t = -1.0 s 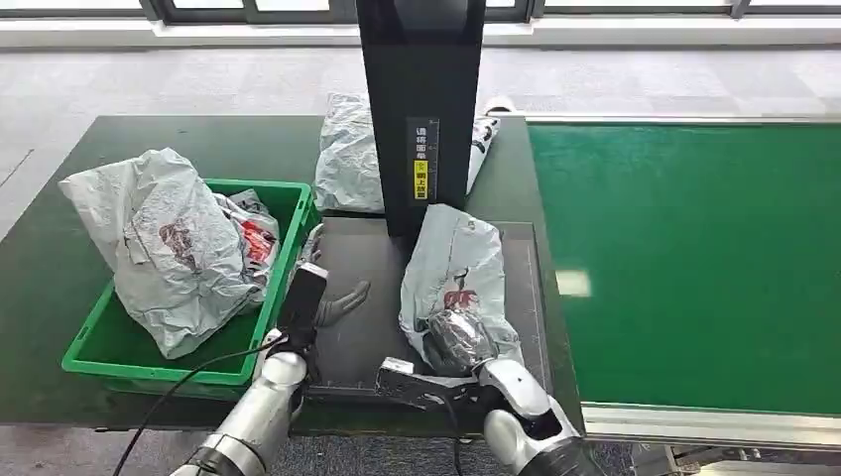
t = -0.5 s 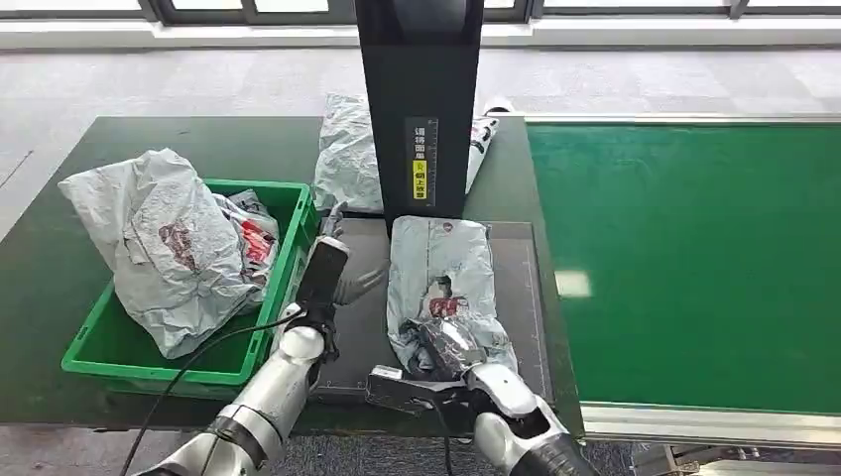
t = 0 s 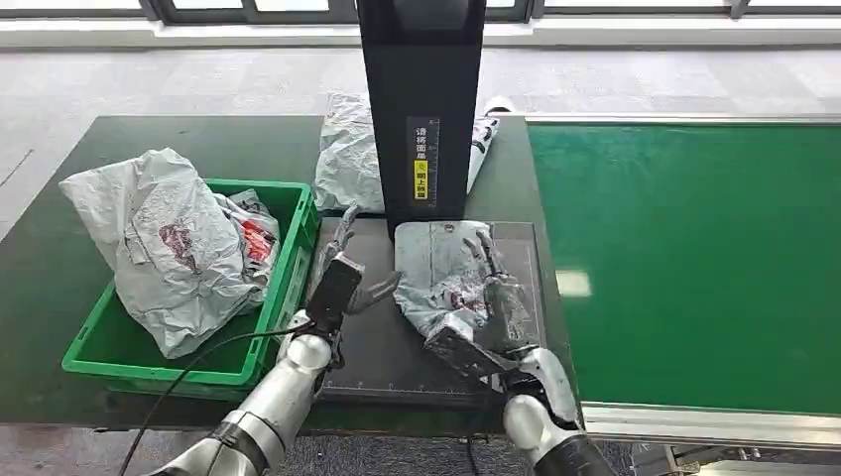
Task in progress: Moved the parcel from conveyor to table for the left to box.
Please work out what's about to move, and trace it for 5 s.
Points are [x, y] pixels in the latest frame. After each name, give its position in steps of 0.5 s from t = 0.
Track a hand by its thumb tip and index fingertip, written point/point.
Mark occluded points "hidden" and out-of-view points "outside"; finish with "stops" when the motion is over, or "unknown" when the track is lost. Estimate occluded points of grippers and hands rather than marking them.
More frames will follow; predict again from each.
grey plastic parcel with red print: [459, 285] [462, 331] [463, 340] [463, 346] [440, 314] [376, 241] [266, 184] [186, 192] [171, 209] [181, 226] [184, 231]
left robot hand: [399, 274]/[356, 206] [413, 290]/[375, 216] [426, 313]/[408, 259] [439, 336]/[441, 304] [424, 296]/[420, 274] [354, 204]/[330, 184] [229, 151]/[207, 139] [149, 168]/[126, 158] [171, 194]/[150, 178] [260, 224]/[245, 191] [213, 208]/[187, 166]
right robot hand: [467, 242]/[481, 231] [492, 269]/[552, 203] [500, 266]/[564, 201] [507, 260]/[572, 200] [514, 260]/[580, 202] [517, 265]/[584, 206] [513, 272]/[580, 213] [513, 277]/[580, 218] [515, 280]/[581, 222] [517, 289]/[582, 230] [519, 292]/[586, 234]

